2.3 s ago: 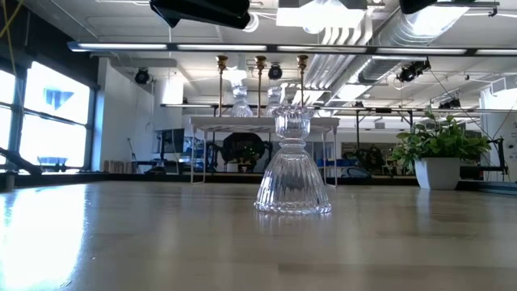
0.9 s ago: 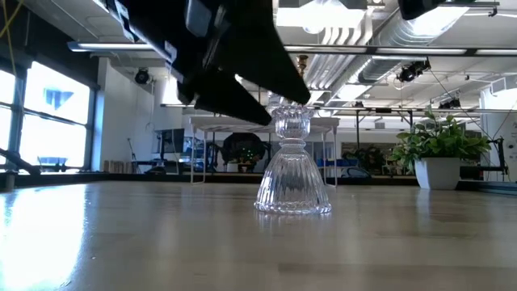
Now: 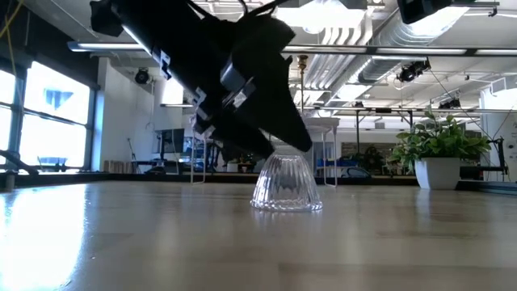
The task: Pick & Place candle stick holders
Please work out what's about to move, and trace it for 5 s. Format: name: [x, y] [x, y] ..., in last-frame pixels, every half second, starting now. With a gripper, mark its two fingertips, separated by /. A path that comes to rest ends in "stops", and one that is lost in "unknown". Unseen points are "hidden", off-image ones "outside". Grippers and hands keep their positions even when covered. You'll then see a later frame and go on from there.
ribbed clear glass candlestick holder: [287, 161] [283, 160] [298, 132] [326, 84] [339, 54] [350, 29] [347, 32] [352, 26] [356, 22] [360, 20] [360, 20]
robot's left gripper: [273, 159]/[305, 151] [287, 152]/[296, 150] [295, 131]/[305, 129] [335, 66]/[346, 60] [341, 52]/[352, 46] [352, 18]/[363, 10] [351, 22]/[362, 14] [353, 18]/[364, 10] [360, 5]/outside stops
robot's right gripper: outside outside [461, 14]/[415, 35] [421, 53]/[391, 65] [416, 30]/[388, 46] [405, 45]/[380, 56] [416, 45]/[380, 61] [418, 41]/[373, 62] [409, 24]/[367, 51] [359, 25]/[327, 50] [336, 38]/[306, 61]

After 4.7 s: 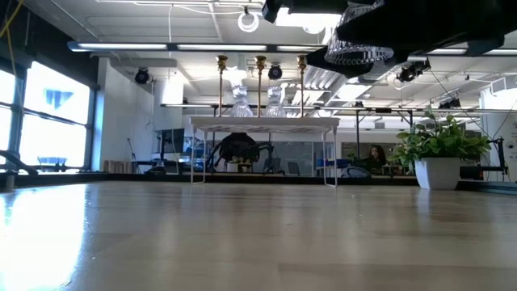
ribbed clear glass candlestick holder: [361, 19] [359, 22] [359, 23] [360, 23] [363, 25] [365, 28] [366, 30] [369, 19] hidden [343, 3] [322, 40]
robot's left gripper: [361, 8]/outside [360, 10]/[371, 2] [360, 12]/[371, 3] [360, 10]/[371, 2] [362, 9]/outside [357, 4]/outside outside outside outside outside outside
robot's right gripper: [342, 36]/[312, 60] [336, 38]/[306, 62] [335, 43]/[311, 56] [339, 36]/[315, 51] [341, 35]/[316, 51] [343, 42]/[317, 56] [344, 48]/[318, 60] [350, 24]/[325, 37] outside [325, 2]/[318, 15] [303, 44]/[299, 53]

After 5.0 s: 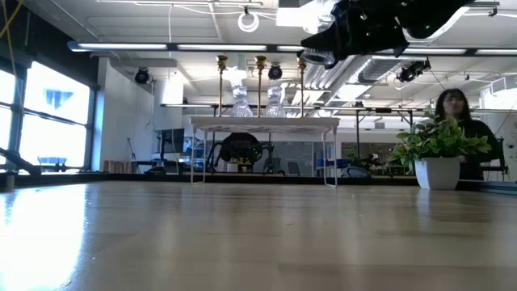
ribbed clear glass candlestick holder: [322, 40] [315, 70] [311, 83] [312, 89] [313, 95] [313, 99] stops
robot's right gripper: [303, 44]/[299, 53] [297, 75]/[297, 83] [292, 92]/[297, 97] [291, 96]/[300, 101] [296, 104]/[306, 109] [297, 109]/[307, 113] [291, 114]/[302, 118] [293, 117]/[305, 121] [292, 116]/[306, 121] [292, 105]/[307, 108] [295, 100]/[310, 100]

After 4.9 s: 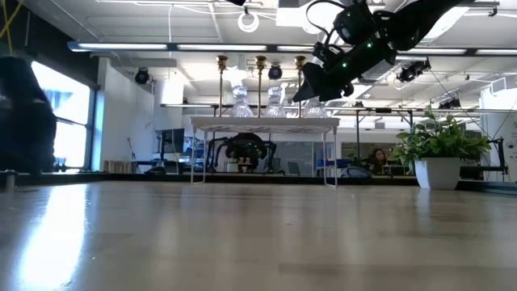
robot's left gripper: [245, 1]/outside [245, 0]/outside [245, 0]/outside [245, 0]/outside [245, 0]/outside [245, 0]/outside [245, 1]/outside [246, 1]/outside outside outside outside
robot's right gripper: [295, 100]/[310, 102] [297, 102]/[311, 100] [299, 103]/[312, 98] [299, 104]/[308, 95] [303, 106]/[312, 94] [301, 102]/[310, 86] [298, 81]/[303, 60] [306, 59]/[315, 51] [325, 57]/[334, 41] [356, 14]/[356, 13] outside

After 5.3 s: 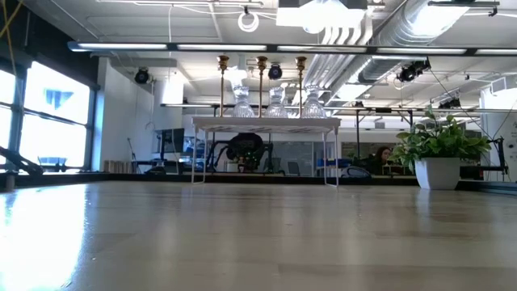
robot's left gripper: outside [104, 33]/[104, 33] outside [111, 16]/[111, 16] [93, 52]/[93, 52] [93, 63]/[93, 63] [78, 48]/[78, 48] [107, 55]/[107, 55] [125, 71]/[125, 71] stops
robot's right gripper: outside outside outside [415, 14]/[415, 14] [410, 46]/[410, 46] [400, 60]/[400, 60] [391, 82]/[391, 82] [391, 82]/[391, 82] [391, 82]/[391, 82] [391, 82]/[391, 82] [390, 71]/[390, 71]

